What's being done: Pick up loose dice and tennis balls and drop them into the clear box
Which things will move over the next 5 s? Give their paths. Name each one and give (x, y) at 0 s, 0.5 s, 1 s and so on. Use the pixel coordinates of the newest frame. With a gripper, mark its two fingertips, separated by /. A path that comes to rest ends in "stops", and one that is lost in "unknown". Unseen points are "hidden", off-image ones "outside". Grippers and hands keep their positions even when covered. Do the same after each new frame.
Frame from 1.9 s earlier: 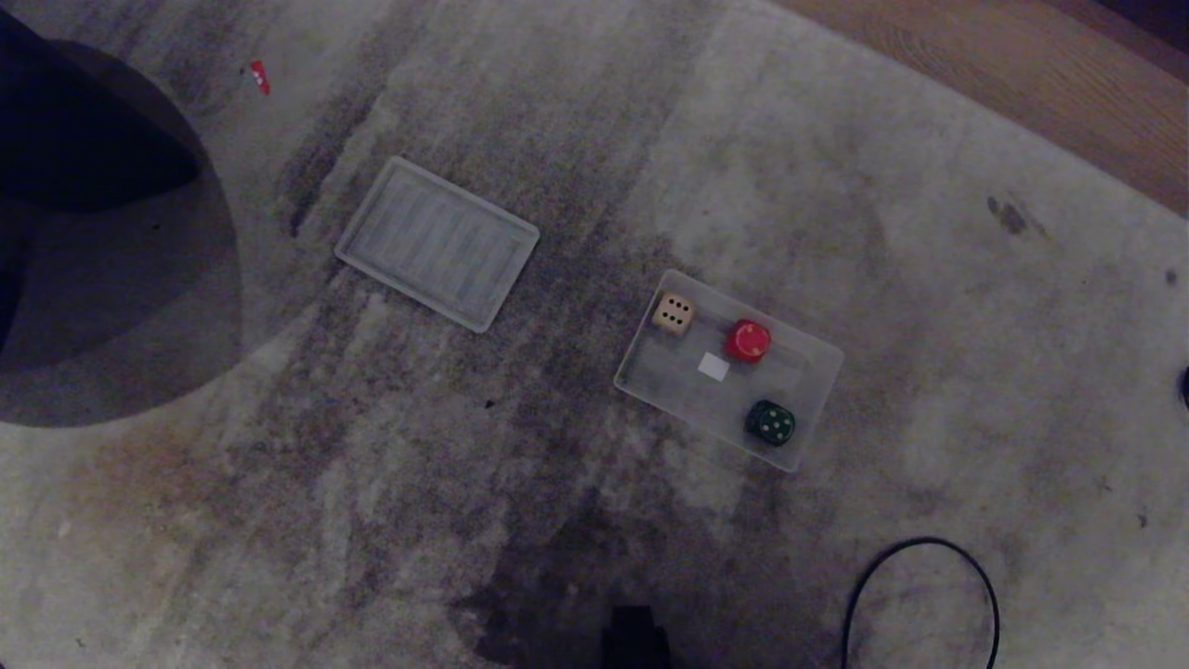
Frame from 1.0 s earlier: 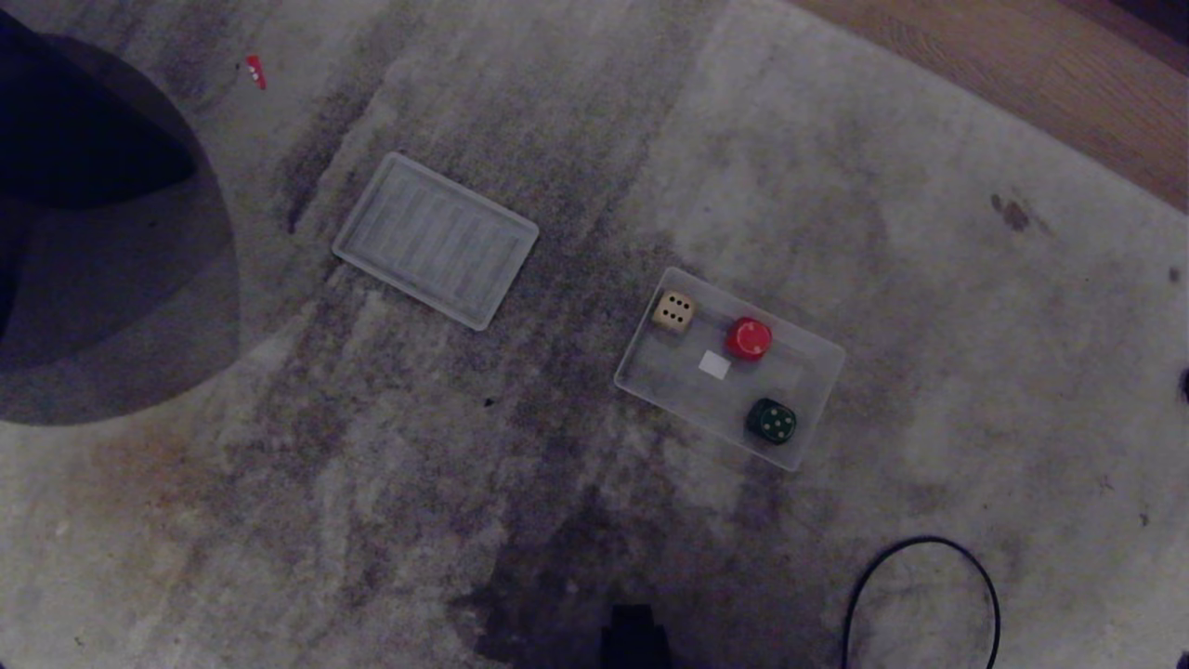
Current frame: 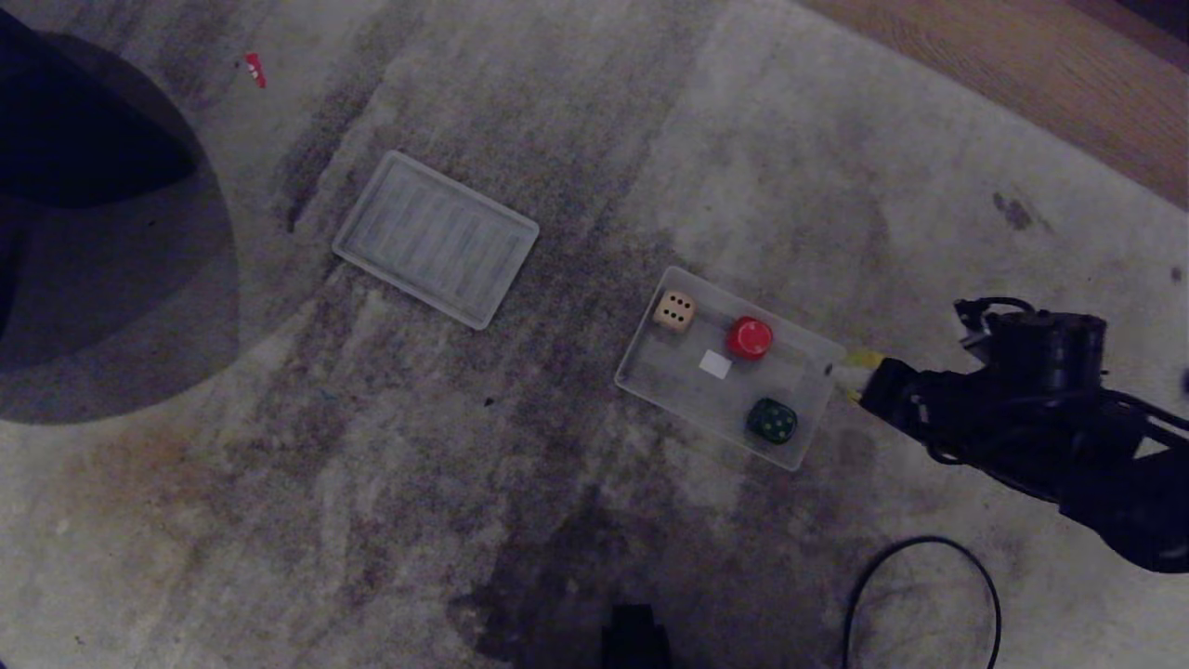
yellow die: (862, 375) (818, 384) (775, 392) (734, 400) (734, 400) (734, 400) (734, 400) (734, 400) (734, 400) (734, 400) (728, 413)
robot's right gripper: (834, 371)/(868, 390) (762, 365)/(791, 380) (752, 369)/(796, 392) (814, 410)/(866, 432) (1007, 531)/(1009, 532) outside outside outside stops

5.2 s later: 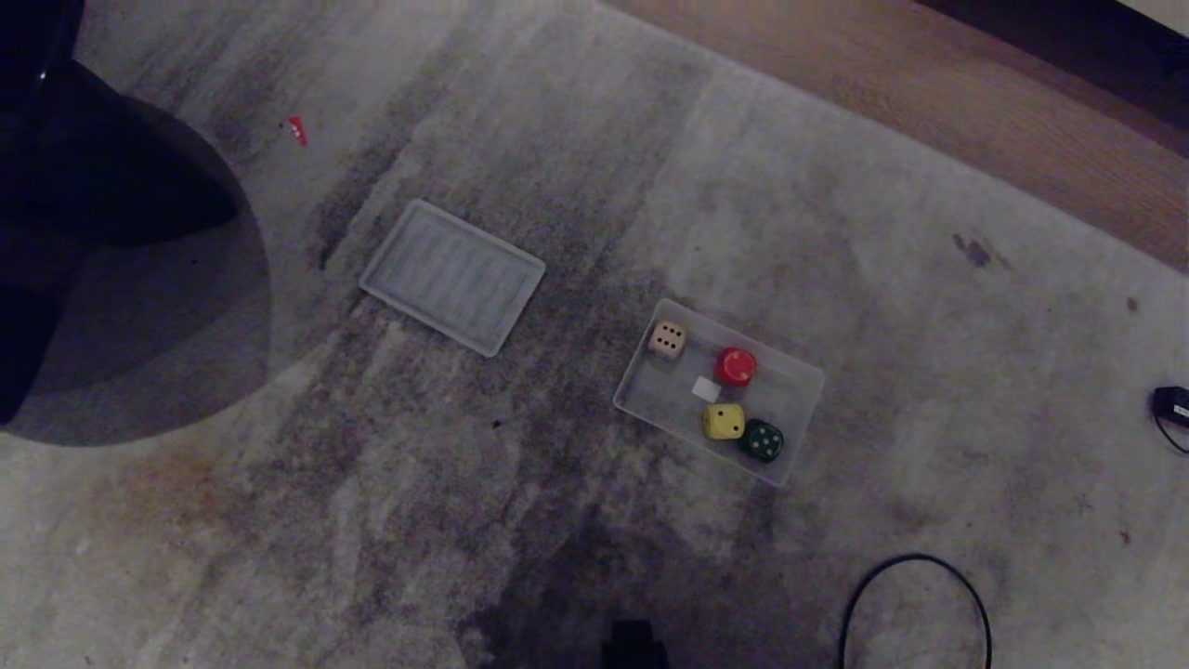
yellow die: (725, 422) (719, 442) (713, 464) (708, 485) (706, 509) (704, 534) (703, 560) (702, 586) (702, 604) (702, 606) (749, 622)
tennis ball: hidden hidden hidden (16, 300) (69, 322) (114, 342) (149, 365) (183, 388) (202, 403) (204, 405) (295, 371)

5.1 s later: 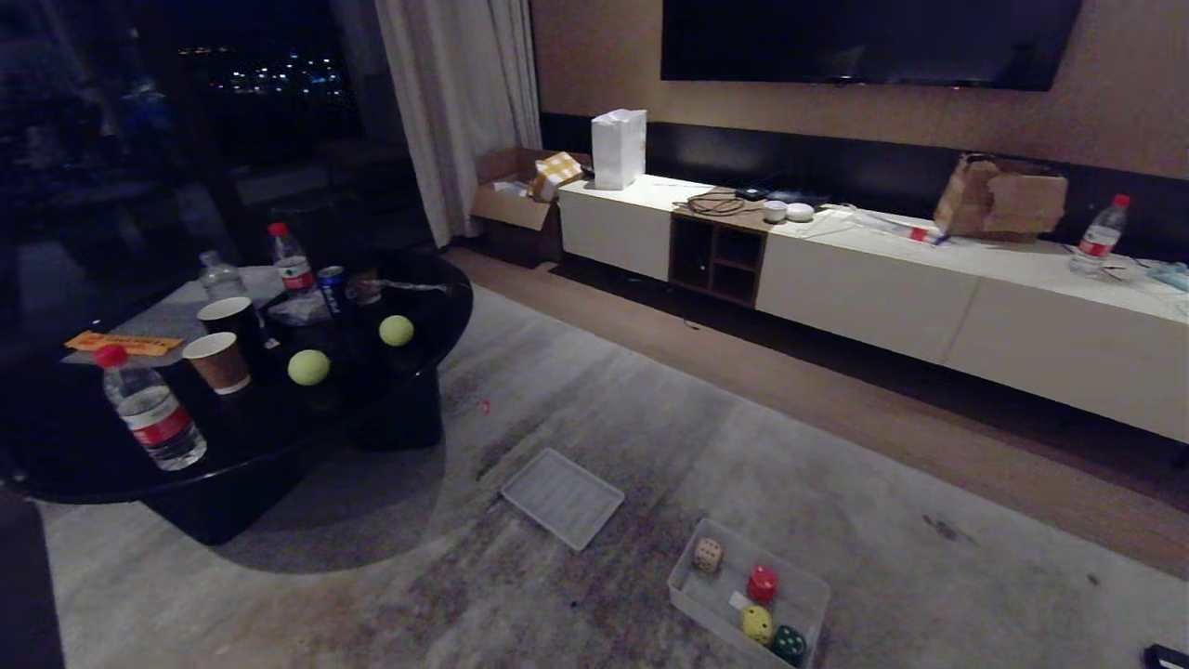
tennis ball: (308, 366) (455, 330) (588, 317) (697, 310) (710, 310) (715, 322) (726, 347) (740, 378) (758, 415) (780, 464) (808, 527)

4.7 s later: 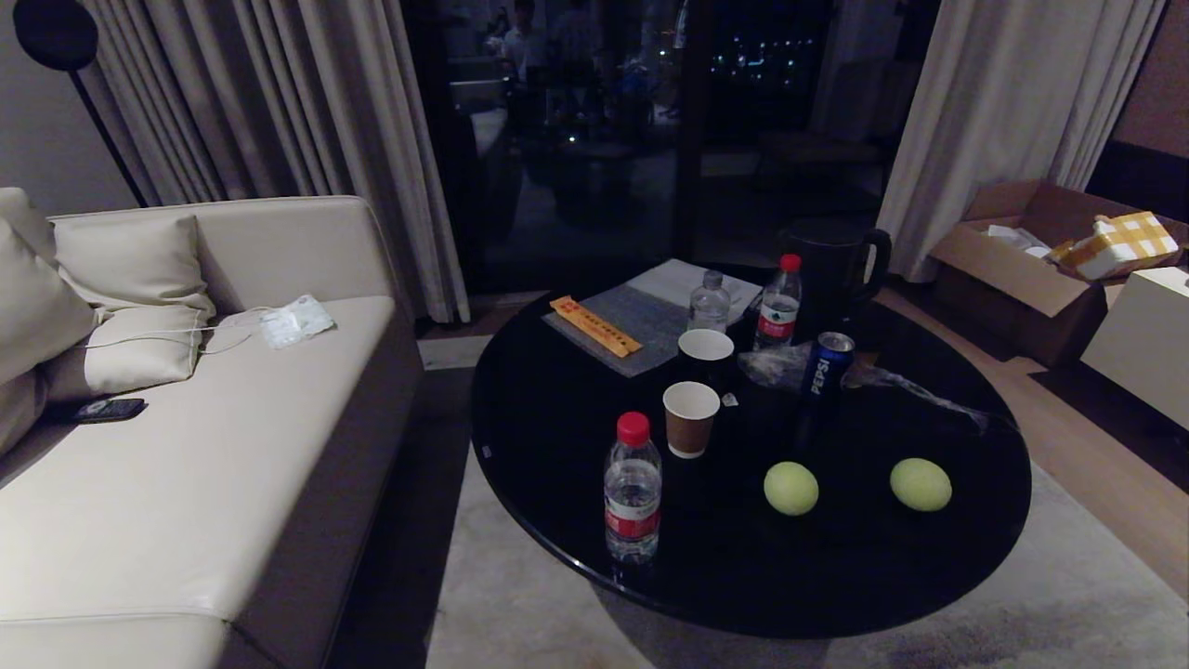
tennis ball: (791, 489) (822, 560) (833, 585) (837, 584) (853, 584) (873, 590) (895, 599) (907, 604) stops
robot's right gripper: outside outside outside outside outside outside outside outside outside (1111, 639)/(1113, 638) (1013, 583)/(1014, 583)

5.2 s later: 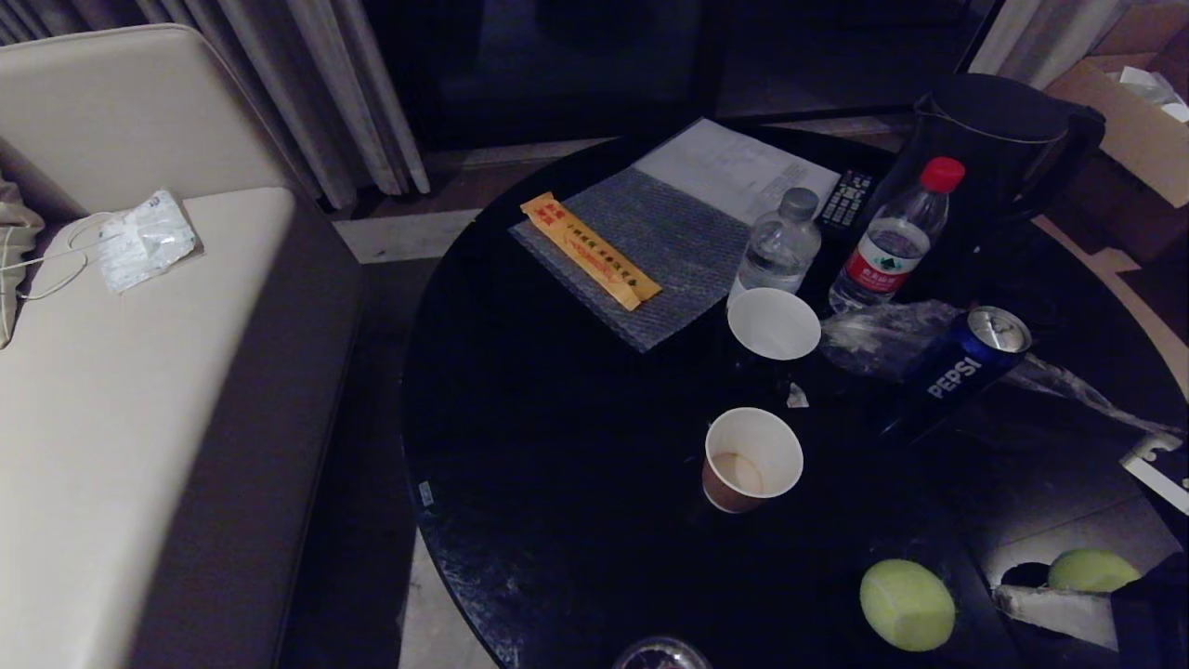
tennis ball: (907, 604) (907, 604) (901, 606) (891, 605) (883, 602) (884, 602) (883, 601) (882, 600) (882, 599) (884, 597) (898, 590)
robot's right gripper: (997, 584)/(998, 583) (950, 579)/(987, 564) (919, 588)/(989, 557) (884, 595)/(957, 553) (876, 610)/(946, 552) (862, 621)/(929, 557) (848, 623)/(915, 560) (838, 623)/(906, 561) (836, 622)/(905, 562) (840, 617)/(900, 566) (857, 609)/(897, 573)

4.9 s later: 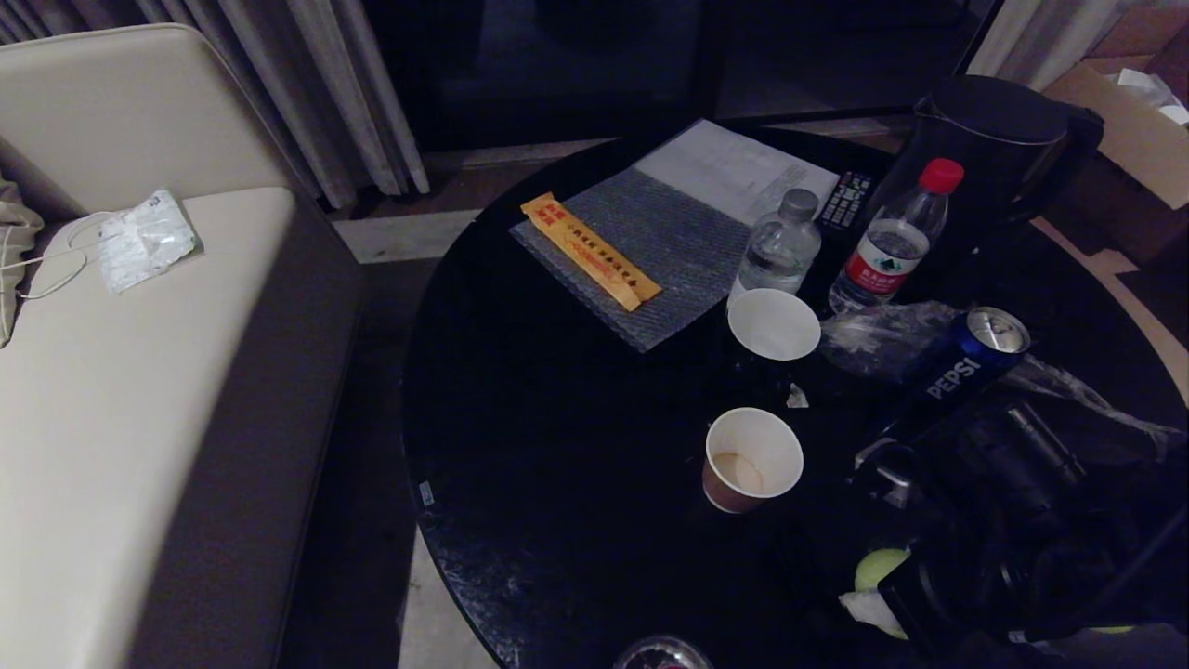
robot's right gripper: (857, 609)/(897, 573) (861, 609)/(907, 565) (862, 613)/(921, 554) (883, 627)/(950, 558) (878, 627)/(947, 557) (881, 610)/(925, 564) (879, 602)/(918, 561) (943, 576)/(991, 539) (1138, 635)/outside outside outside

